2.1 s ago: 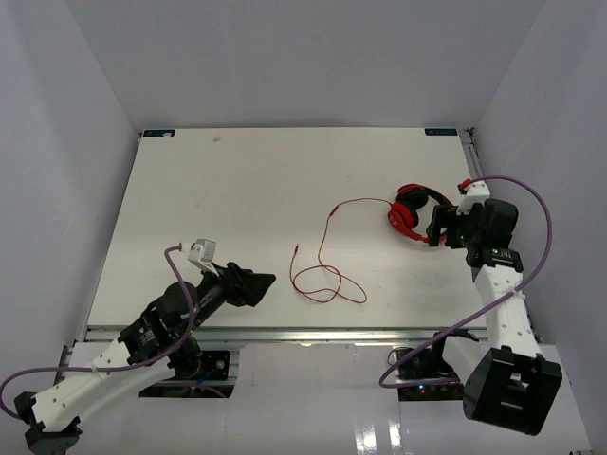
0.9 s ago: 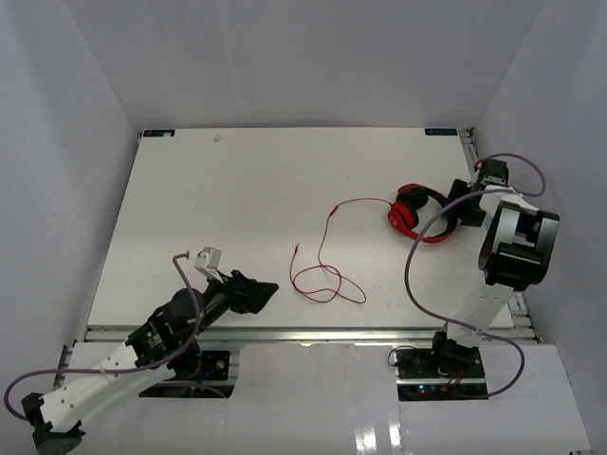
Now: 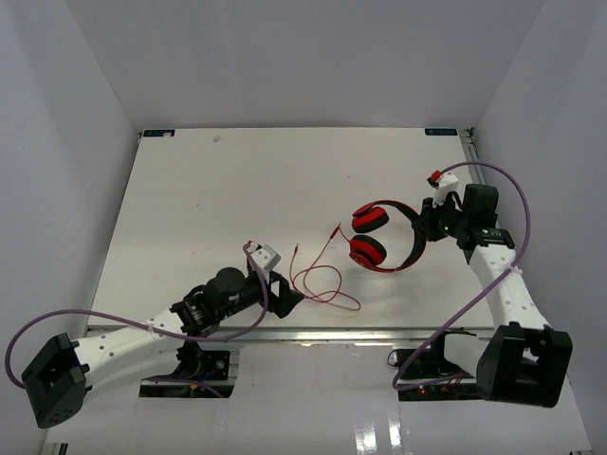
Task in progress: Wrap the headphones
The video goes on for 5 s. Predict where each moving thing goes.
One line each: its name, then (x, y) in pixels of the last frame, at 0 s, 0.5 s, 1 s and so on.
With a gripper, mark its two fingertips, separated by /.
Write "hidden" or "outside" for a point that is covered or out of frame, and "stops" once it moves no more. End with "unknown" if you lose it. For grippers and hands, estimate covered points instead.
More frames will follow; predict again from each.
red and black headphones: (385, 236) (384, 238) (386, 226) (388, 204) (387, 185) (387, 175) (388, 173) (390, 169) (391, 167) (390, 177) (391, 193)
red headphone cable: (322, 277) (323, 281) (324, 289) (320, 283) (319, 276) (320, 269) (320, 269) (320, 268) (320, 268) (316, 264) (311, 257)
robot's left gripper: (283, 276)/(303, 294) (293, 265)/(310, 291) (305, 248)/(320, 269) (302, 264)/(314, 285) (311, 278)/(318, 305) (317, 281)/(323, 306) (315, 288)/(319, 301) (312, 292)/(315, 303) (317, 289)/(321, 300) (321, 296)/(321, 296) (314, 254)/(314, 254)
robot's right gripper: (413, 224)/(415, 223) (405, 206)/(407, 204) (406, 187)/(407, 184) (414, 164)/(416, 163) (415, 157)/(417, 156) (417, 158)/(419, 157) (421, 149)/(424, 148) (423, 143)/(425, 142) (422, 145)/(424, 144) (420, 150)/(422, 149) (416, 161)/(418, 159)

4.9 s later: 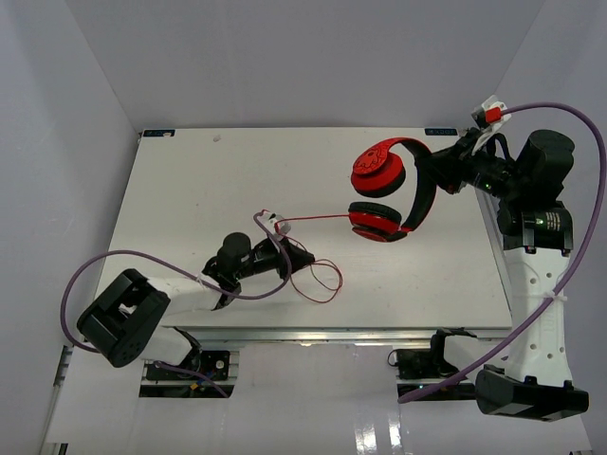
red and black headphones: (390, 190) (395, 215) (397, 237) (393, 243) (376, 250) (365, 255) (351, 262) (339, 271) (335, 274) (345, 254) (349, 243)
red headphone cable: (311, 257) (312, 257) (310, 256) (312, 254) (310, 240) (309, 225) (309, 223) (309, 228) (310, 231) (309, 221) (319, 221)
robot's left gripper: (315, 259)/(315, 259) (299, 236)/(299, 236) (299, 204)/(299, 204) (309, 213)/(309, 213) (300, 161)/(300, 161) (300, 140)/(300, 140) (298, 150)/(298, 150) (297, 152)/(297, 152) (301, 162)/(301, 162) (294, 142)/(294, 142) (301, 129)/(301, 129)
robot's right gripper: (417, 159)/(419, 157) (423, 180)/(425, 178) (427, 206)/(429, 204) (416, 211)/(418, 209) (403, 219)/(404, 217) (384, 220)/(386, 218) (369, 220)/(370, 217) (364, 236)/(365, 234) (350, 238)/(351, 236) (373, 222)/(375, 220) (378, 214)/(379, 212)

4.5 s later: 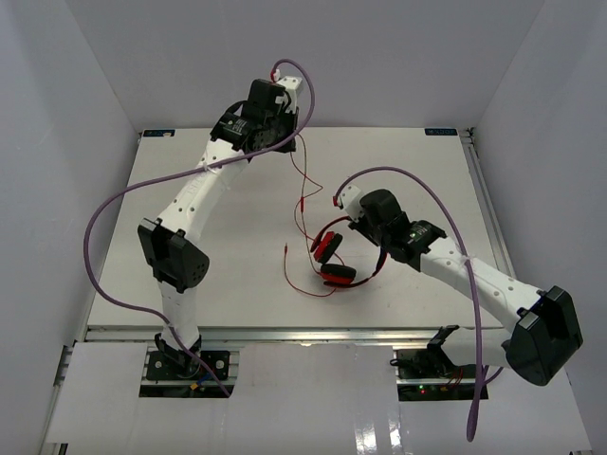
red and black headphones: (345, 254) (349, 242) (353, 230) (351, 221) (345, 221) (338, 224) (336, 230) (336, 236) (337, 243) (339, 242) (343, 231)
red headphone cable: (309, 221) (320, 221) (331, 221) (331, 216) (330, 213) (330, 213) (326, 222) (321, 236) (321, 242) (321, 243) (317, 245)
robot's left gripper: (294, 145)/(294, 145) (299, 129)/(299, 129) (345, 141)/(345, 141) (362, 125)/(362, 125) (359, 124)/(359, 124) (370, 136)/(370, 136) (360, 144)/(360, 144) (326, 175)/(326, 175) (323, 187)/(324, 187) (319, 205)/(335, 206) (303, 210)/(321, 216)
robot's right gripper: (372, 223)/(373, 221) (379, 213)/(381, 212) (387, 210)/(389, 208) (378, 202)/(381, 200) (384, 203)/(386, 202) (372, 206)/(374, 205) (367, 205)/(369, 204) (361, 210)/(363, 208) (360, 213)/(362, 211) (359, 206)/(361, 204) (364, 199)/(366, 197)

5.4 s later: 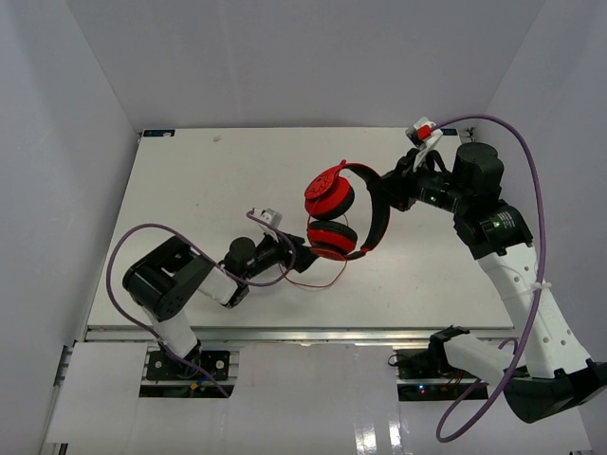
red and black headphones: (344, 211) (351, 202) (352, 202) (353, 201) (353, 201) (354, 194) (359, 182) (368, 171) (365, 193) (360, 210) (355, 227)
red headphone cable: (319, 239) (324, 233) (325, 233) (324, 233) (327, 234) (326, 230) (330, 224) (337, 219) (337, 229) (333, 240) (331, 245)
robot's left gripper: (306, 240)/(322, 251) (327, 229)/(345, 240) (337, 231)/(353, 243) (317, 224)/(336, 238) (348, 232)/(363, 249) (358, 238)/(358, 238) (355, 250)/(355, 250) (363, 260)/(363, 260) (355, 245)/(355, 245) (339, 237)/(339, 237) (325, 234)/(325, 234)
robot's right gripper: (368, 184)/(370, 182) (374, 177)/(376, 176) (375, 177)/(377, 176) (376, 176)/(378, 175) (376, 176)/(378, 175) (378, 175)/(380, 174) (395, 166)/(397, 165) (410, 164)/(413, 164) (401, 185)/(404, 184) (391, 187)/(393, 185) (377, 201)/(379, 199)

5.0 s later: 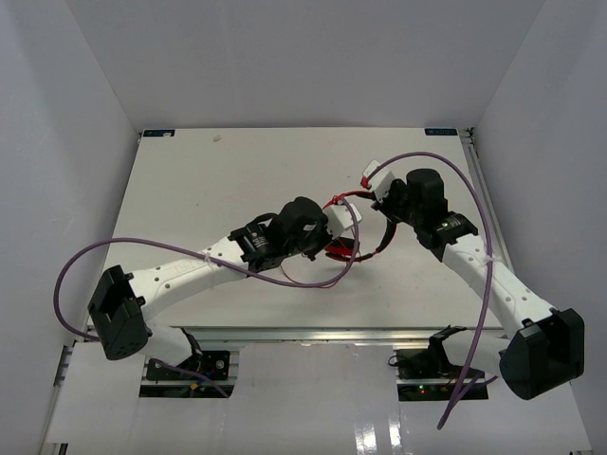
red and black headphones: (356, 227) (348, 232) (345, 251) (340, 266) (340, 275) (342, 258) (348, 233) (351, 216) (353, 211) stops
red headphone cable: (331, 245) (324, 250) (320, 259) (317, 266) (317, 269) (326, 259) (331, 240) (336, 228) (337, 222) stops
robot's left gripper: (326, 234)/(326, 234) (313, 235)/(314, 235) (306, 240)/(306, 240) (303, 232)/(304, 233) (304, 224)/(309, 230) (305, 245)/(311, 251) (326, 248)/(331, 257) (341, 249)/(348, 259) (334, 241)/(344, 260) (339, 247)/(351, 270) (351, 269)/(352, 271)
robot's right gripper: (378, 200)/(380, 198) (368, 208)/(370, 206) (364, 220)/(365, 218) (353, 233)/(354, 231) (351, 241)/(352, 239) (357, 223)/(358, 221) (366, 200)/(368, 198) (374, 183)/(376, 181) stops

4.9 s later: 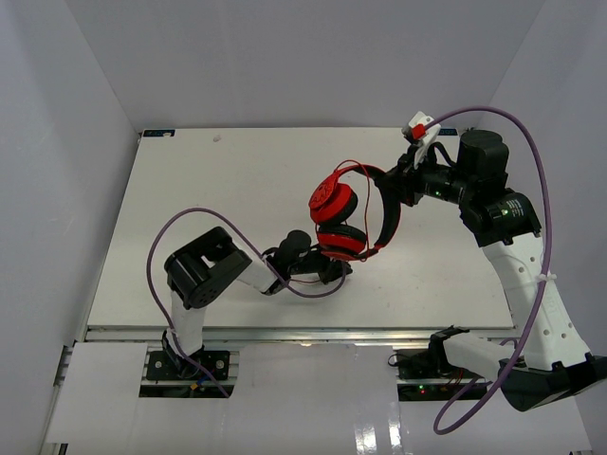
red and black headphones: (352, 212) (359, 189) (368, 173) (377, 202) (369, 245) (361, 261) (356, 268) (353, 269) (352, 257) (349, 239) (344, 223)
red headphone cable: (338, 223) (344, 211) (353, 203) (360, 226) (348, 255) (344, 265) (341, 267) (343, 264) (340, 252) (339, 236) (337, 228)
robot's left gripper: (351, 267)/(353, 271) (343, 287)/(343, 287) (354, 306)/(354, 306) (360, 289)/(360, 289) (349, 255)/(349, 255) (345, 230)/(345, 230) (340, 222)/(340, 222) (320, 225)/(328, 235) (327, 241)/(332, 249) (337, 246)/(337, 246) (337, 263)/(337, 263)
robot's right gripper: (376, 180)/(377, 178) (386, 172)/(389, 171) (410, 165)/(413, 165) (413, 194)/(415, 193) (389, 219)/(390, 217) (381, 231)/(382, 229) (375, 237)/(377, 235) (369, 237)/(370, 235) (367, 220)/(369, 218) (369, 208)/(371, 206) (370, 206)/(371, 205)

